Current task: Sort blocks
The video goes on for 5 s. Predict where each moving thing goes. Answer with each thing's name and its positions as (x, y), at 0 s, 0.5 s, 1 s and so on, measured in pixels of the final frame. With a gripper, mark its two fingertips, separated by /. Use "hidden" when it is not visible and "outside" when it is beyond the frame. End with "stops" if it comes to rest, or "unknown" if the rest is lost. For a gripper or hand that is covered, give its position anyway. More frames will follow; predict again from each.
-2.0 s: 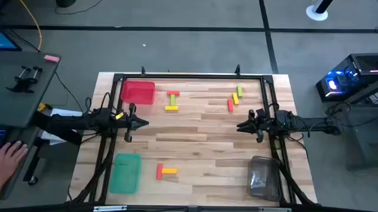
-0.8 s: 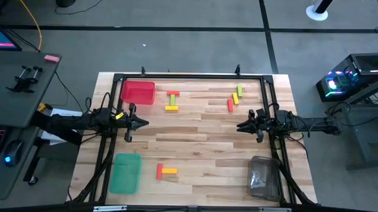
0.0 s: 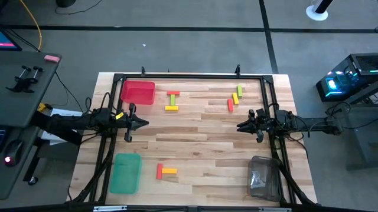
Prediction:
green block: (239, 91) (239, 91) (239, 91) (239, 91) (239, 91) (239, 91) (239, 91) (239, 91) (239, 91) (242, 90) (248, 98)
robot's right gripper: (236, 126)/(236, 126) (236, 126)/(236, 126) (236, 126)/(236, 126) (247, 101)/(247, 101) (244, 80)/(244, 80) (242, 84)/(244, 84) (239, 91)/(245, 93) (240, 90)/(246, 91) (241, 93)/(243, 93) (243, 92)/(243, 92) (235, 96)/(235, 96)

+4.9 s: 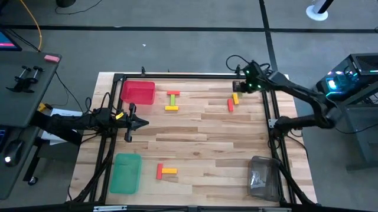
green block: (249, 86) (244, 147) (272, 178) (265, 185) (261, 188) stops
green block: (172, 100) (172, 100) (172, 100) (172, 100) (172, 100) (173, 100) (177, 101) (181, 101) (187, 102) (192, 102) (196, 104)
robot's right gripper: (239, 90)/(239, 90) (244, 147)/(244, 147) (271, 176)/(271, 176) (268, 183)/(272, 180) (220, 159)/(223, 159) (178, 103)/(183, 103) (170, 98)/(175, 98) (180, 99)/(184, 100) (193, 101)/(197, 101) (194, 102)/(195, 102) (202, 93)/(202, 93)

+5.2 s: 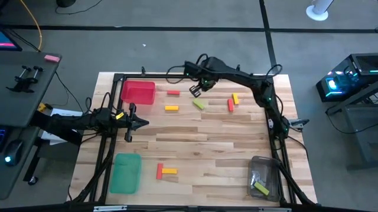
green block: (198, 104) (198, 104) (198, 104) (204, 110) (217, 125) (230, 140) (250, 163) hidden hidden (265, 174) (265, 174)
robot's left gripper: (149, 123)/(149, 123) (149, 123)/(149, 123) (149, 123)/(149, 123) (149, 123)/(149, 123) (149, 123)/(149, 123) (149, 123)/(149, 123) (149, 123)/(149, 123) (149, 123)/(149, 123) (149, 123)/(149, 123) (149, 123)/(149, 123) (113, 91)/(113, 91)
robot's right gripper: (206, 87)/(206, 87) (200, 100)/(201, 99) (197, 104)/(200, 99) (197, 107)/(198, 106) (199, 105)/(199, 105) (205, 115)/(205, 115) (257, 163)/(257, 163) (267, 177)/(267, 176) (256, 189)/(262, 185) (201, 122)/(205, 119) (196, 98)/(199, 95)

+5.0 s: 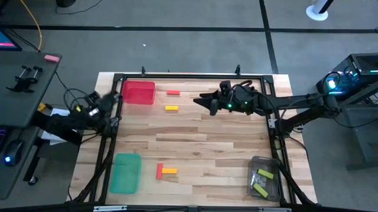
yellow block: (172, 108) (172, 108) (172, 108) (172, 108) hidden hidden (122, 170) hidden (130, 174) stops
robot's left gripper: (113, 91)/(113, 91) (162, 102)/(162, 103) (171, 103)/(174, 108) (171, 106)/(173, 112) (167, 110)/(168, 111) (147, 134)/(148, 135) (123, 167)/(124, 169) (121, 166)/(126, 172) (167, 126)/(169, 133) (190, 103)/(193, 107) (186, 84)/(189, 89)
robot's right gripper: (196, 98)/(199, 95) (197, 97)/(199, 94) (197, 102)/(199, 98) (205, 97)/(206, 93) (205, 97)/(206, 92) (205, 98)/(207, 93) (206, 100)/(208, 95) (206, 100)/(208, 97) (206, 91)/(207, 88) (226, 76)/(230, 75) (242, 90)/(243, 90)

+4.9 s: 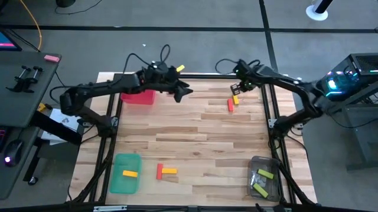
yellow block: (235, 98) (235, 98) (235, 98) (235, 98) (235, 98) (236, 98) (214, 71) (205, 65) (199, 65) (196, 67) (193, 66)
robot's left gripper: (189, 85)/(192, 90) (179, 84)/(182, 90) (178, 85)/(181, 91) (178, 84)/(181, 90) (178, 84)/(181, 90) (179, 82)/(182, 89) (185, 69)/(188, 77) (193, 64)/(197, 72) (195, 62)/(199, 70) (196, 62)/(201, 70) (197, 65)/(197, 65)
robot's right gripper: (243, 88)/(243, 88) (239, 95)/(239, 95) (237, 94)/(237, 94) (235, 94)/(239, 93) (235, 99)/(240, 98) (236, 97)/(236, 97) (217, 72)/(217, 72) (203, 59)/(203, 59) (201, 62)/(201, 62) (198, 66)/(198, 66) (196, 69)/(197, 68)

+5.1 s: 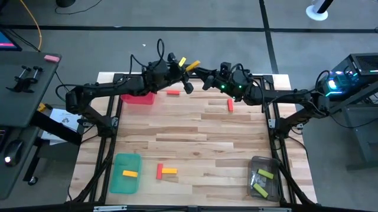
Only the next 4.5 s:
yellow block: (193, 66) hidden hidden hidden (128, 164) stops
yellow block: (169, 171) (169, 171) (169, 171) (169, 171) (169, 171) (169, 171) (169, 171) hidden hidden (171, 161)
robot's left gripper: (197, 65)/(197, 66) (162, 93)/(162, 93) (131, 153)/(132, 154) (127, 169)/(129, 172) (130, 173)/(132, 177) (170, 154)/(170, 159) (172, 168)/(170, 174) (172, 167)/(170, 175) (172, 165)/(171, 175) (170, 163)/(170, 165)
robot's right gripper: (197, 68)/(197, 68) (215, 55)/(219, 53) (214, 53)/(218, 51) (213, 54)/(217, 52) (210, 59)/(213, 57) (208, 68)/(208, 66) (218, 80)/(215, 76) (212, 90)/(211, 86) stops

